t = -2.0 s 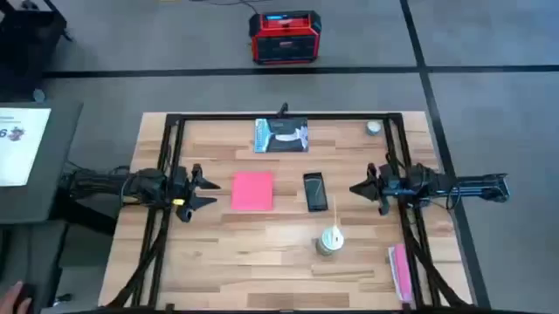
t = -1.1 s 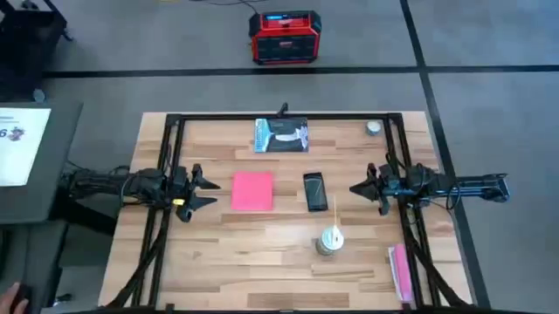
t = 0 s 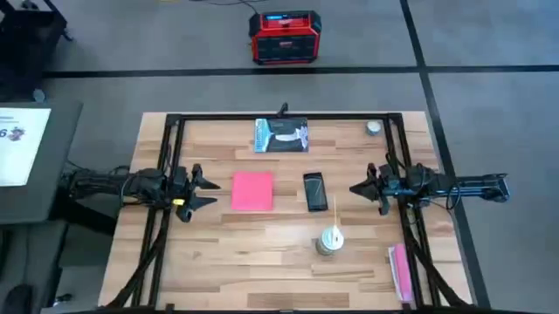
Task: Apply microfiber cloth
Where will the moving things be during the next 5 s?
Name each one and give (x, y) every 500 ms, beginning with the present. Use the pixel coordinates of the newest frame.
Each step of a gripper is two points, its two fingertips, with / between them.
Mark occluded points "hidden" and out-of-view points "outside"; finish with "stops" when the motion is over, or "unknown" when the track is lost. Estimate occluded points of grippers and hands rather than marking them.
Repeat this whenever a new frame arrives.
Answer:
left gripper: (221, 188)/(218, 200) (221, 188)/(218, 200) (221, 187)/(218, 200) (220, 186)/(218, 199) (220, 185)/(218, 195) (223, 177)/(223, 180) (233, 179)/(233, 180) (250, 179)/(250, 181) (258, 183)/(258, 186) stops

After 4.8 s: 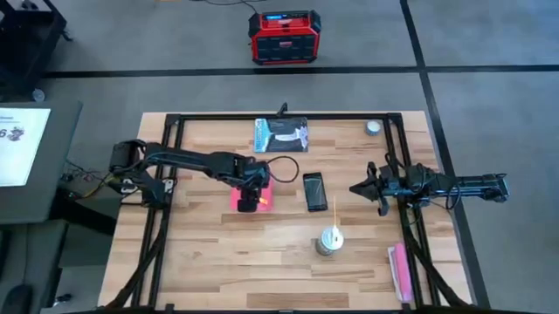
pink microfiber cloth: (252, 191) (257, 190) (262, 189) (266, 219) (266, 236) (268, 240) stops
left gripper: (254, 186)/(254, 188) (260, 185)/(260, 188) (265, 185)/(265, 188) (269, 212)/(269, 215) (269, 229)/(268, 232) (271, 233)/(270, 235) (274, 232)/(273, 235) (284, 210)/(283, 212) (293, 192)/(292, 195) (302, 178)/(301, 181) (306, 178)/(306, 181)

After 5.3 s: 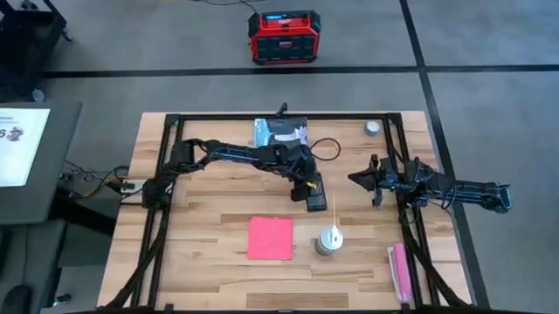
black smartphone: (314, 192) (312, 192) (310, 192) (307, 190) stops
left gripper: (308, 181)/(307, 183) (307, 181)/(306, 184) (305, 181)/(304, 184) (300, 181)/(299, 184) (296, 181)/(294, 183) (293, 180)/(290, 184) (290, 179)/(286, 185) (289, 182)/(282, 184) (272, 174)/(267, 176) (269, 176)/(265, 179) (272, 182)/(266, 184)
right gripper: (348, 175)/(348, 178) (348, 173)/(348, 176) (348, 172)/(348, 174) (346, 175)/(346, 178) (344, 178)/(344, 181) (339, 177)/(339, 180) (334, 175)/(334, 178) (332, 177)/(332, 180) (333, 178)/(333, 181) (328, 178)/(328, 181) (321, 178)/(321, 181)

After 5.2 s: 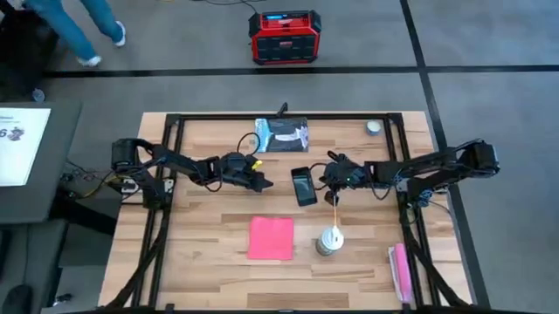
black smartphone: (304, 187) (304, 187) (303, 187) (300, 188) (300, 188) (300, 188) (300, 188) (298, 188) (295, 188) (292, 187) (288, 185)
left gripper: (273, 184)/(266, 186) (271, 181)/(265, 184) (271, 181)/(266, 182) (275, 184)/(271, 179) (286, 186)/(283, 178) stops
right gripper: (319, 178)/(319, 181) (319, 177)/(319, 179) (316, 180)/(316, 182) (312, 184)/(312, 187) (312, 184)/(312, 187) (312, 184)/(312, 187) (310, 186)/(310, 188) (308, 186)/(308, 189) (306, 188)/(306, 190) (301, 189)/(301, 191) (296, 187)/(296, 189)

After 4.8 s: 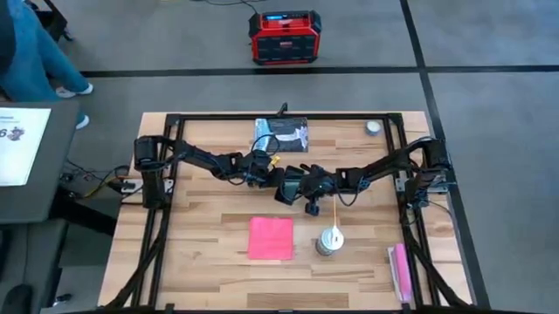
right gripper: (297, 188)/(297, 190) (294, 186)/(294, 188) (295, 185)/(295, 188) (295, 185)/(295, 188) (296, 185)/(296, 187) (297, 184)/(297, 187) (299, 178)/(299, 181) (294, 178)/(294, 181) stops

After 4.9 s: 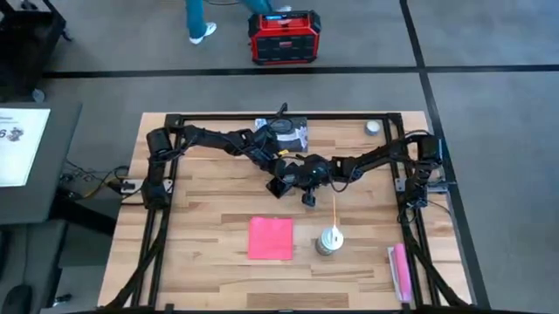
black smartphone: (284, 180) (280, 179) (277, 175) (275, 160) (274, 154) (273, 163) (275, 167) (275, 169) (282, 171) (289, 173) (289, 174)
left gripper: (281, 178)/(285, 169) (280, 179)/(282, 174) (277, 176)/(278, 172) (277, 163)/(278, 159) (276, 156)/(276, 153) (282, 167)/(282, 164) (285, 171)/(285, 169) (286, 172)/(286, 170) (293, 174)/(293, 172) (299, 177)/(299, 174) (300, 177)/(300, 174)
right gripper: (292, 178)/(292, 181) (288, 175)/(288, 178) (288, 174)/(288, 176) (296, 170)/(296, 173) (306, 166)/(306, 168) (303, 172)/(303, 174) (301, 170)/(301, 179) (299, 166)/(299, 178) stops

